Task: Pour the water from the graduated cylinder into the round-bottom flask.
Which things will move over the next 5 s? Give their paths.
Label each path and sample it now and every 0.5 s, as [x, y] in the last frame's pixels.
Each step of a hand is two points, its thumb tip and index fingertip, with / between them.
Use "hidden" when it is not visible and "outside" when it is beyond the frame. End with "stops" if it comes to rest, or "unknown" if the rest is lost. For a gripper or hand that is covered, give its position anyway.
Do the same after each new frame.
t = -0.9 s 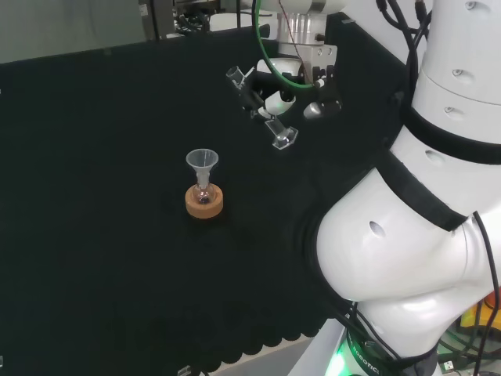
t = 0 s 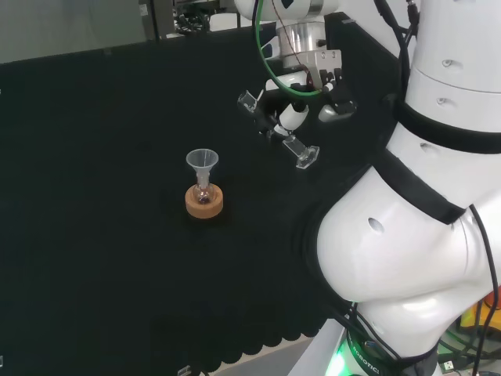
clear glass graduated cylinder: [276, 128] [275, 139] [273, 146] [267, 153] [262, 156] [259, 156] stops
black and white robot hand: [272, 137]/[265, 120] [270, 149]/[261, 132] [269, 157]/[258, 139] [265, 165]/[252, 147] [261, 167]/[248, 151] [257, 168]/[243, 151] stops

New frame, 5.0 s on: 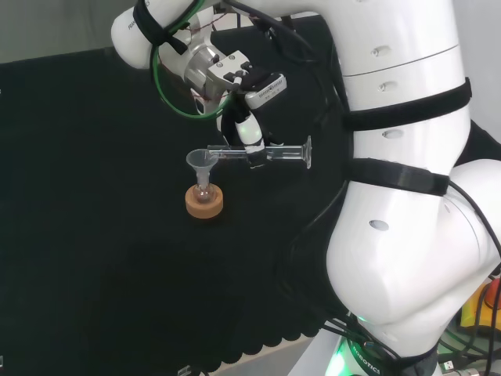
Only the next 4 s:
clear glass graduated cylinder: [259, 152] [259, 151] [260, 150] [260, 150] [258, 150] [256, 150] [250, 150] [254, 147] [257, 139]
black and white robot hand: [258, 165]/[240, 149] [259, 165]/[240, 148] [259, 164]/[240, 148] [259, 164]/[240, 147] [258, 164]/[239, 147] [255, 164]/[236, 147] [249, 163]/[231, 146] [252, 160]/[236, 143] [256, 152]/[241, 135]

